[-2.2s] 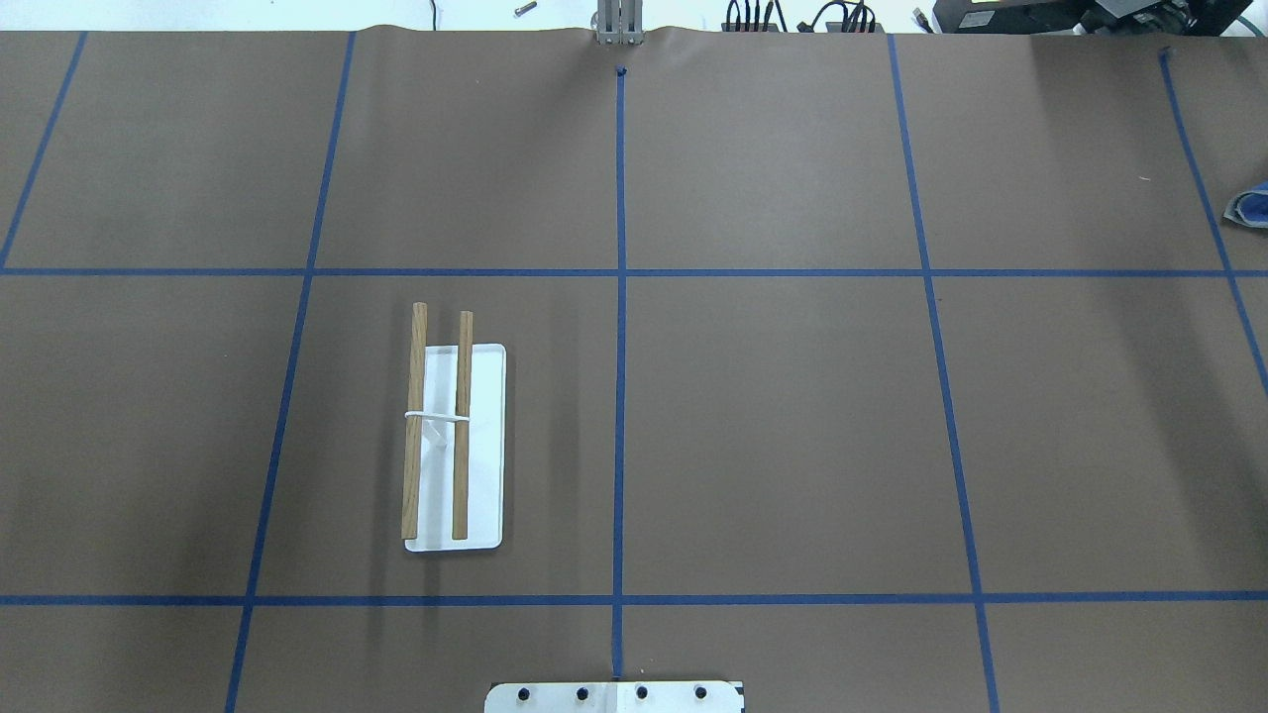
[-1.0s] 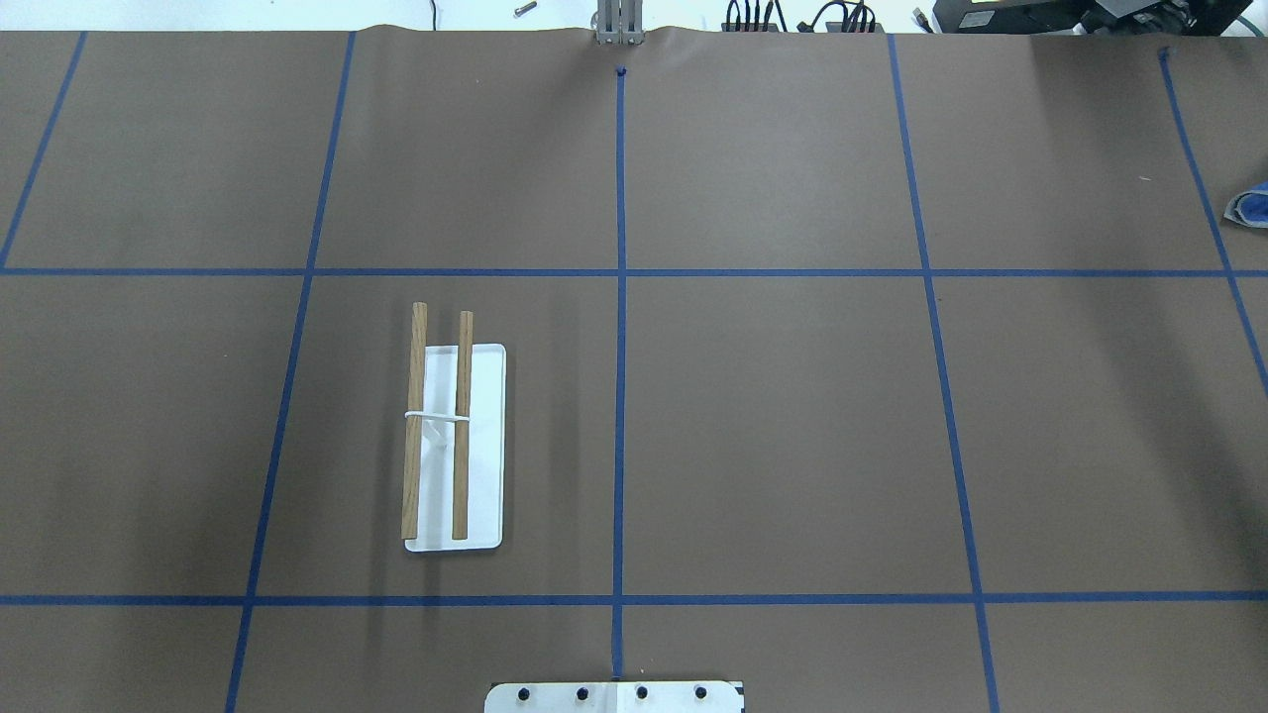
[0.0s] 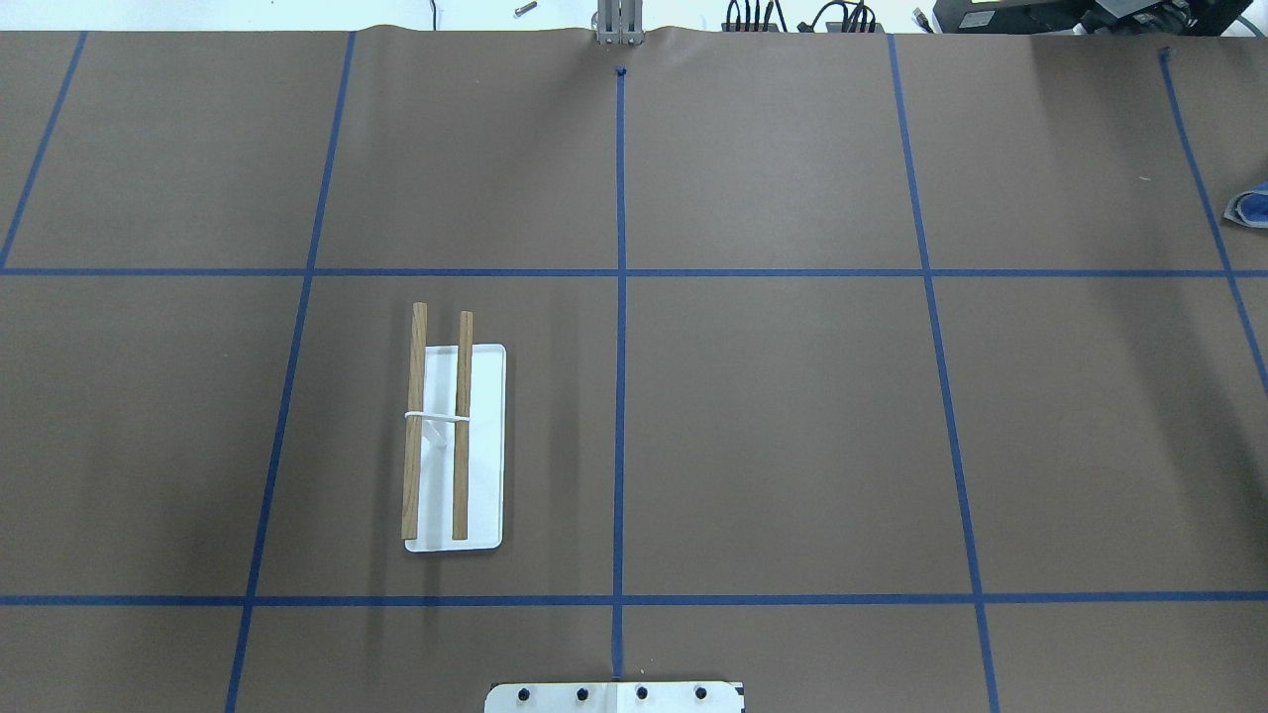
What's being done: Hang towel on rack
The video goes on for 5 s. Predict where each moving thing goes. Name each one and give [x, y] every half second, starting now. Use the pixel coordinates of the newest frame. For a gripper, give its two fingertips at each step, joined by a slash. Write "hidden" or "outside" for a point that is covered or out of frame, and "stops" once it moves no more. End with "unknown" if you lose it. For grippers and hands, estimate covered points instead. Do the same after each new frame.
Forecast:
blue towel: [1252, 206] [1252, 206] [1252, 206] [1252, 206] [1252, 206] [1253, 204] [1256, 199] [1226, 192] [1152, 183] [1077, 173] [903, 263]
robot's right gripper: outside [1266, 193]/outside [1253, 202]/outside [1251, 212]/outside [1246, 209]/outside [1249, 206]/outside outside outside outside [1141, 121]/[1144, 120] [942, 239]/[945, 238]

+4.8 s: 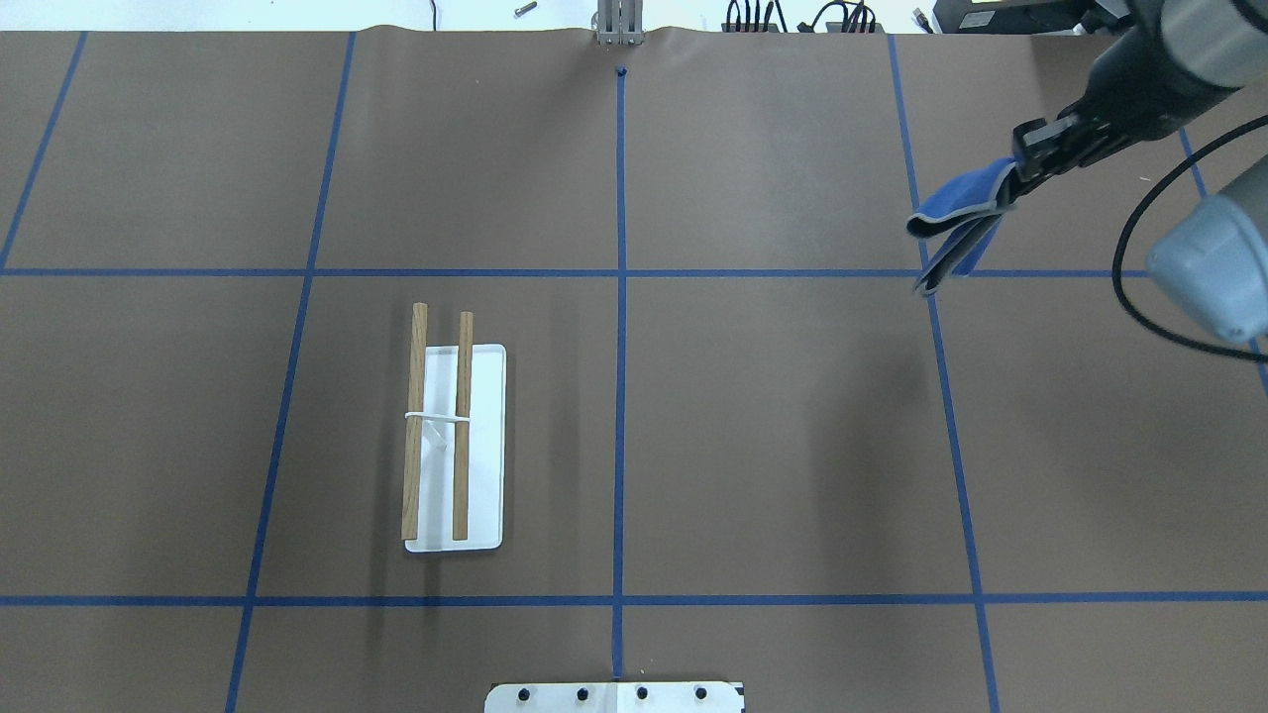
blue towel: [961, 220] [836, 313] [772, 350] [708, 364] [688, 340] [666, 299] [657, 287] [655, 279] [657, 269] stops
robot's left gripper: outside [19, 158]/[74, 125] [282, 179]/[334, 132] [492, 275]/[534, 194] [566, 311]/[598, 223] [576, 312]/[605, 224] [596, 300]/[619, 215] [609, 274]/[619, 234] [603, 281]/[616, 232] [598, 288]/[614, 226] [598, 282]/[613, 221]
robot's right gripper: [1011, 188]/[1014, 188] [869, 291]/[873, 291] [785, 344]/[789, 343] [731, 355]/[735, 354] [693, 322]/[696, 322] [676, 278]/[680, 278] [663, 264]/[666, 263] [659, 256]/[663, 255] [662, 241]/[665, 241] stops

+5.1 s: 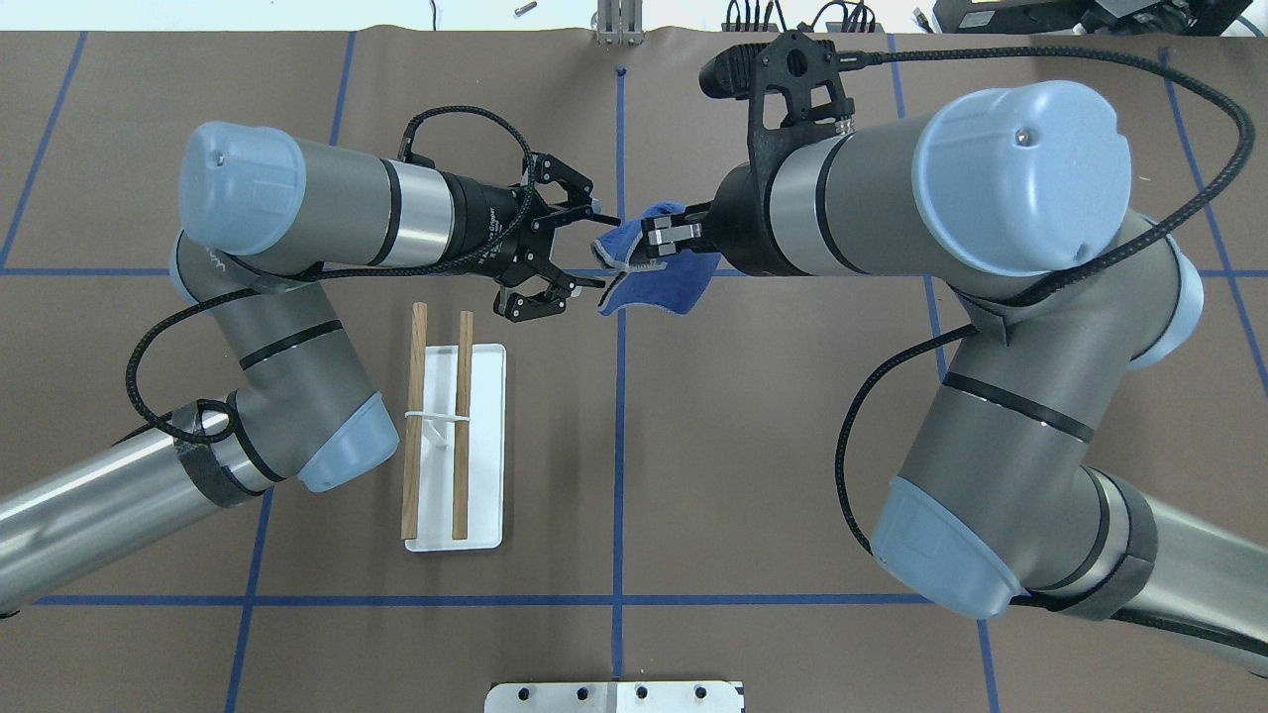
blue towel: [656, 263] [660, 265] [665, 266] [664, 270] [649, 280] [635, 289] [622, 297] [581, 324] [530, 345] [484, 352] [443, 350]
robot's left gripper: [598, 281]/[613, 221] [605, 268]/[615, 225] [608, 262]/[616, 230] [612, 246]/[613, 245] [615, 244]/[615, 243] [618, 241]/[618, 240] [623, 240]/[623, 239] [578, 265]/[578, 264] [517, 280]/[517, 279] [441, 298]/[441, 297] [360, 287]/[360, 286]
robot's right gripper: [661, 235]/[665, 234] [665, 237]/[668, 236] [666, 238]/[669, 238] [668, 239]/[671, 239] [668, 242]/[682, 239] [667, 259]/[741, 245] [723, 246]/[808, 235] [800, 192]/[881, 186] [932, 170]/[1008, 150] [1008, 162]/[1082, 134] [1013, 162]/[1087, 133]

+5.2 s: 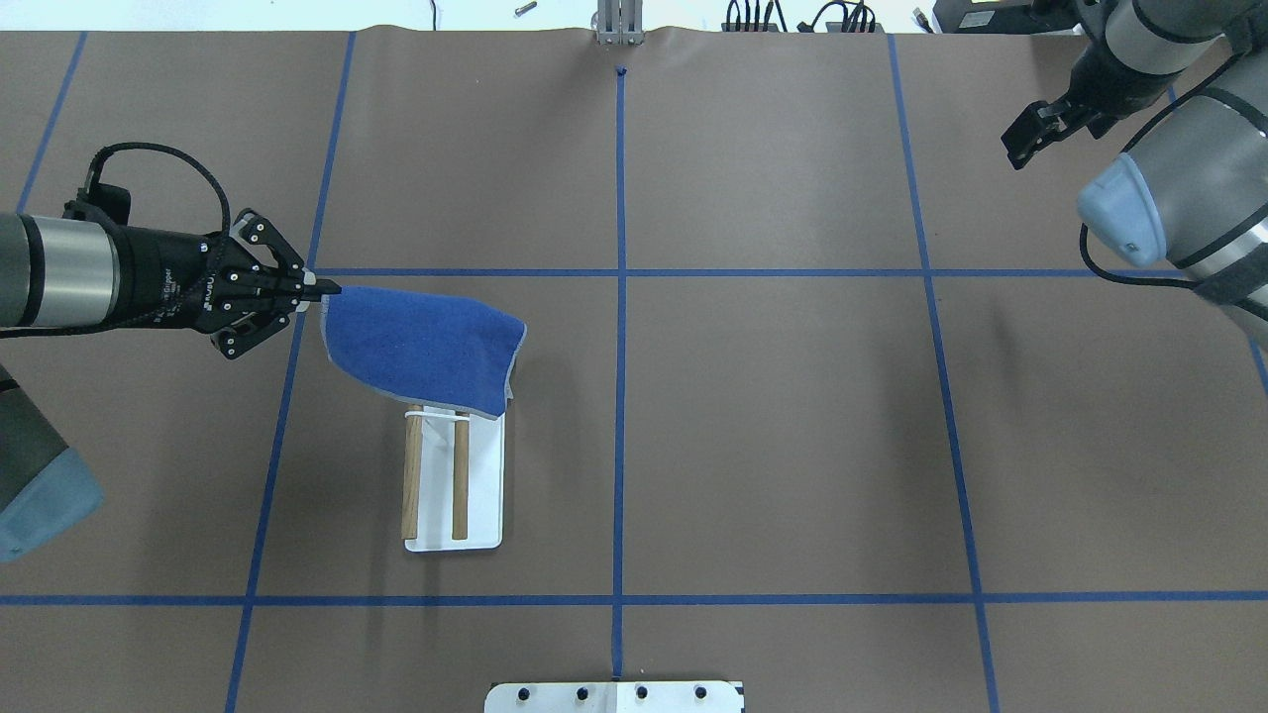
blue towel: [428, 347] [436, 347] [444, 347] [452, 347] stops
robot's left gripper: [337, 290]/[337, 289] [316, 304]/[316, 303] [306, 325]/[324, 292] [250, 317]/[297, 263] [105, 233]/[180, 219] outside outside outside outside outside outside
robot's right gripper: [1014, 162]/[1088, 134] [1041, 157]/[1115, 132] [1149, 170]/[1225, 151] outside outside outside outside outside stops

